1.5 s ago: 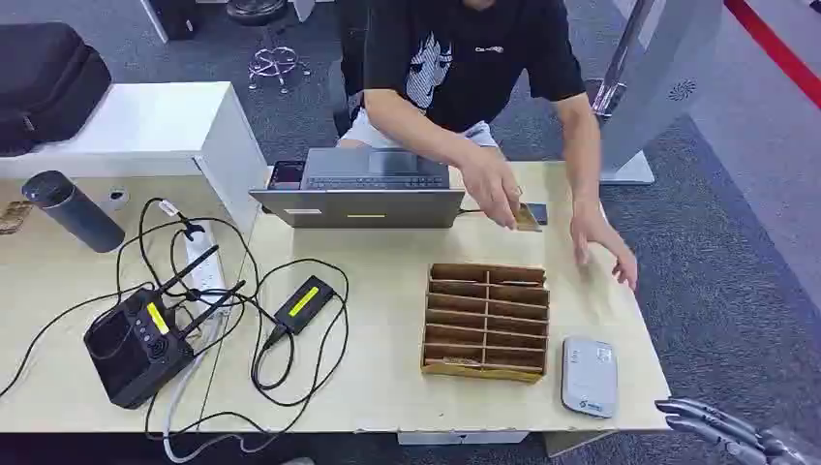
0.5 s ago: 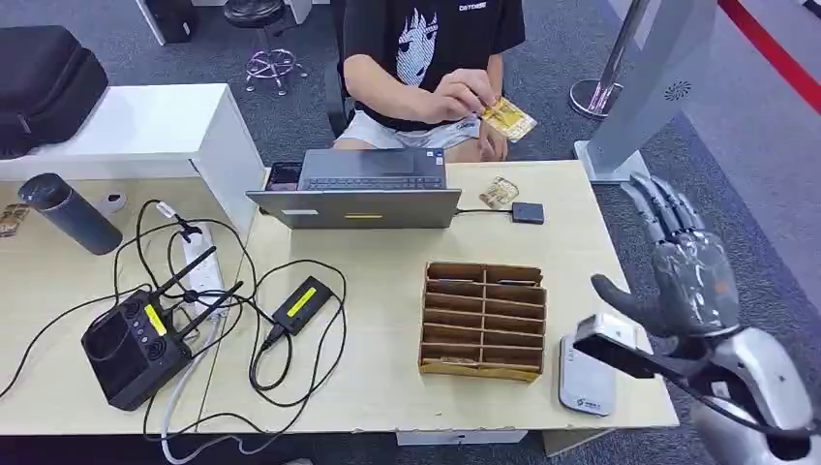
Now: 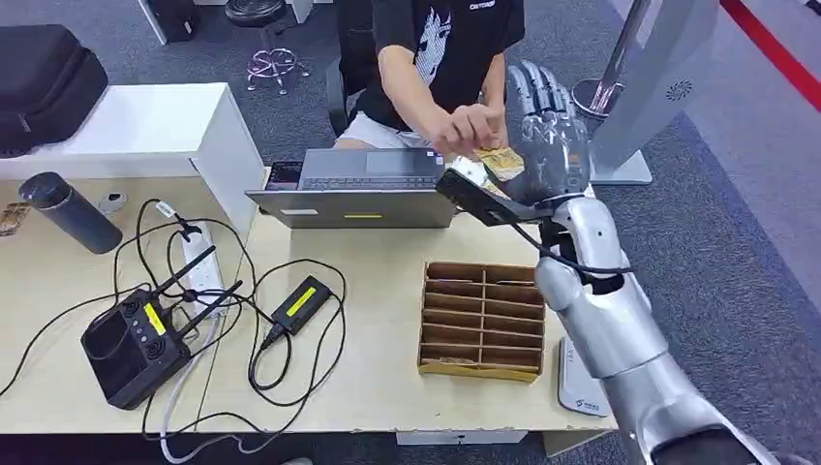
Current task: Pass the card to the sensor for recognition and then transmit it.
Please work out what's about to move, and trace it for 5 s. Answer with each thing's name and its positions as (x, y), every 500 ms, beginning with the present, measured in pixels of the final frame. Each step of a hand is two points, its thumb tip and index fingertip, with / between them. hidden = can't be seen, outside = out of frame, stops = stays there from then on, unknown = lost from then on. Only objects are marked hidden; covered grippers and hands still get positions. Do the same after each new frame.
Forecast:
yellow printed card: (500, 161) (483, 160) (466, 159) (580, 271) (632, 348) (619, 349) (613, 351) (601, 344) (583, 340) (583, 314) (599, 258)
gray laptop: (362, 190) (362, 190) (362, 190) (362, 190) (371, 191) (396, 192) stops
small dark USB hub: hidden hidden hidden (530, 213) (538, 216) (558, 217) stops
white card reader: (589, 378) (589, 378) (589, 378) (589, 378) (589, 378) (589, 378) (589, 378) (588, 379) (587, 388) (586, 397) (585, 396)
robot hand: (489, 173)/(512, 67) (480, 168)/(489, 105) (471, 162)/(467, 144) (593, 270)/(586, 257) (641, 349)/(634, 331) (623, 347)/(616, 331) (617, 349)/(608, 333) (601, 339)/(593, 322) (579, 332)/(571, 316) (579, 310)/(570, 295) (598, 258)/(589, 244)
human hand on the left: (477, 150)/(494, 145) (393, 136)/(398, 139) (308, 121)/(303, 134) (309, 145)/(303, 154) (318, 146)/(312, 155) (333, 148)/(327, 155) (340, 147)/(333, 154) (362, 147)/(354, 153) (367, 148)/(357, 154) (393, 126)/(389, 134) (459, 73)/(468, 84)
human hand on the right: (485, 146)/(494, 158) (473, 142)/(480, 152) (460, 137)/(467, 146) (444, 146)/(449, 158) (452, 146)/(455, 158) (467, 144)/(470, 157) (464, 135)/(468, 145) (442, 129)/(446, 138) stops

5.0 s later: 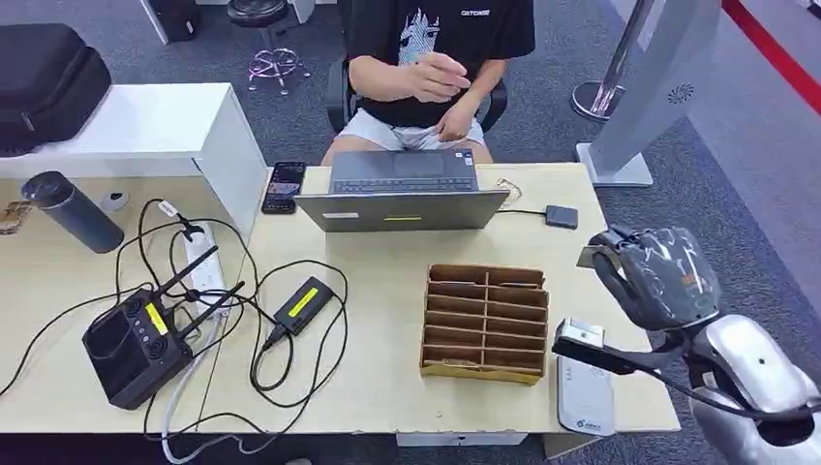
yellow printed card: (599, 258) hidden hidden hidden (502, 185) stops
gray laptop: (402, 193) (400, 192) (399, 192) (398, 191) (398, 191) (398, 191) (397, 191) (394, 188) (394, 187) (395, 182) (395, 177)
robot hand: (598, 258)/(589, 244) (536, 243)/(526, 201) (474, 228)/(463, 158) (412, 213)/(400, 116) (466, 313)/(460, 231) (494, 312)/(485, 239) (495, 311)/(487, 238) (503, 308)/(497, 234) (516, 300)/(516, 226) (513, 298)/(515, 223) (511, 297)/(514, 221)
human hand on the left: (459, 73)/(468, 84) (457, 93)/(467, 103) (454, 112)/(467, 122) (452, 131)/(466, 141) (456, 156)/(466, 165) (333, 142)/(323, 155) (332, 147)/(326, 156) (333, 145)/(328, 154) (356, 143)/(345, 149) (334, 140)/(320, 147) (312, 136)/(295, 145)
human hand on the right: (437, 130)/(441, 140) (440, 129)/(443, 140) (442, 128)/(445, 139) (444, 127)/(446, 139) (444, 133)/(449, 143) (463, 137)/(477, 154) (457, 131)/(469, 152) (456, 126)/(463, 141) (446, 120)/(449, 130) stops

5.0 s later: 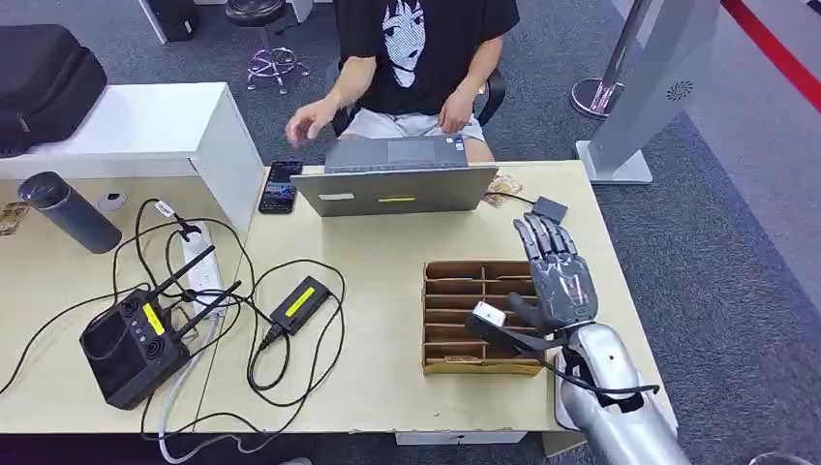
black smartphone: (282, 188) (291, 186) (300, 185) (307, 184) stops
robot hand: (511, 297)/(514, 221) (510, 299)/(513, 223) (509, 300)/(511, 226) (509, 299)/(510, 231) (514, 286)/(511, 251) (520, 271)/(514, 256) (525, 254)/(518, 240) (523, 250)/(517, 225) (501, 276)/(502, 203) (501, 274)/(505, 200) (500, 276)/(509, 202)
human hand on the left: (312, 136)/(295, 145) (313, 141)/(295, 152) (314, 145)/(295, 158) (316, 148)/(297, 162) (319, 144)/(305, 155) (328, 139)/(317, 150) (342, 135)/(331, 147) (346, 136)/(333, 148) (344, 138)/(331, 151) (339, 139)/(327, 152) (337, 140)/(326, 153)
human hand on the right: (441, 122)/(445, 132) (445, 124)/(452, 136) (450, 127)/(458, 140) (451, 126)/(460, 140) (444, 116)/(447, 128) (435, 109)/(435, 121) (425, 108)/(429, 123) (427, 115)/(432, 129) stops

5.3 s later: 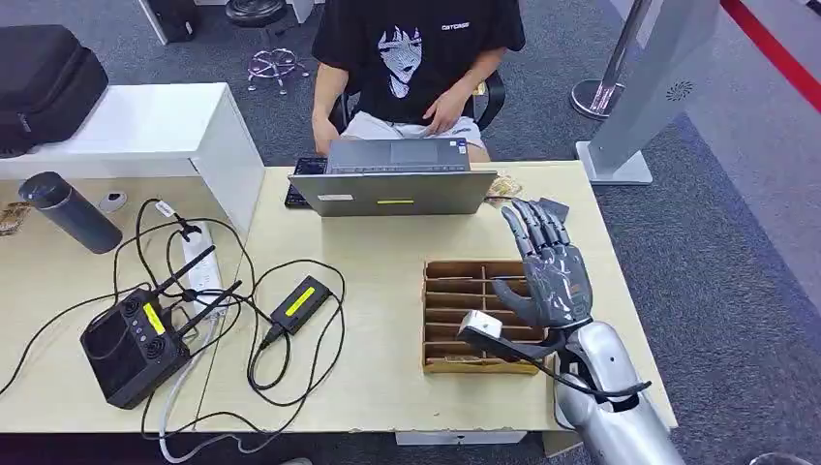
yellow printed card: (514, 279) (514, 279) (514, 279) (514, 279) (514, 279) (513, 274) (512, 267) (512, 251) (512, 236) (484, 145) (466, 109)
robot hand: (495, 283)/(503, 208) (496, 284)/(500, 211) (496, 286)/(498, 213) (496, 288)/(495, 216) (499, 286)/(499, 214) (503, 280)/(501, 231) (508, 271)/(503, 247) (512, 254)/(509, 233) (517, 237)/(514, 220) (488, 140)/(487, 121) (467, 109)/(466, 79)
human hand on the right: (425, 117)/(428, 132) (425, 117)/(428, 132) (425, 117)/(428, 132) (425, 117)/(428, 132) (425, 117)/(428, 132) (425, 117)/(428, 132) (427, 113)/(430, 129) (440, 96)/(439, 113) (453, 79)/(448, 97) (466, 82)/(470, 97) (472, 92)/(484, 106)

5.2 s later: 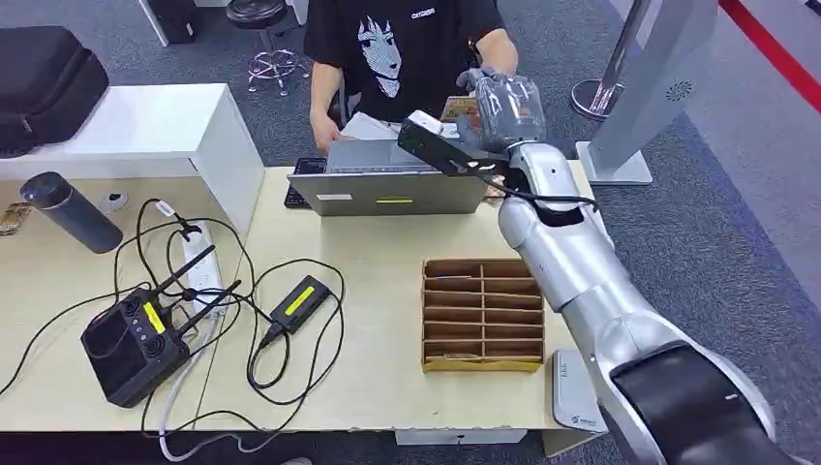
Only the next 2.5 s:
yellow printed card: (464, 114) (516, 145) (507, 167) (500, 184) hidden hidden
robot hand: (463, 119)/(462, 82) (520, 149)/(554, 96) (613, 309)/(643, 271) (688, 437)/(715, 411) outside outside
human hand on the right: (473, 98)/(488, 110) (518, 137)/(531, 143) (500, 156)/(520, 169) (484, 171)/(509, 190) (480, 169)/(501, 190) (477, 168)/(494, 190)

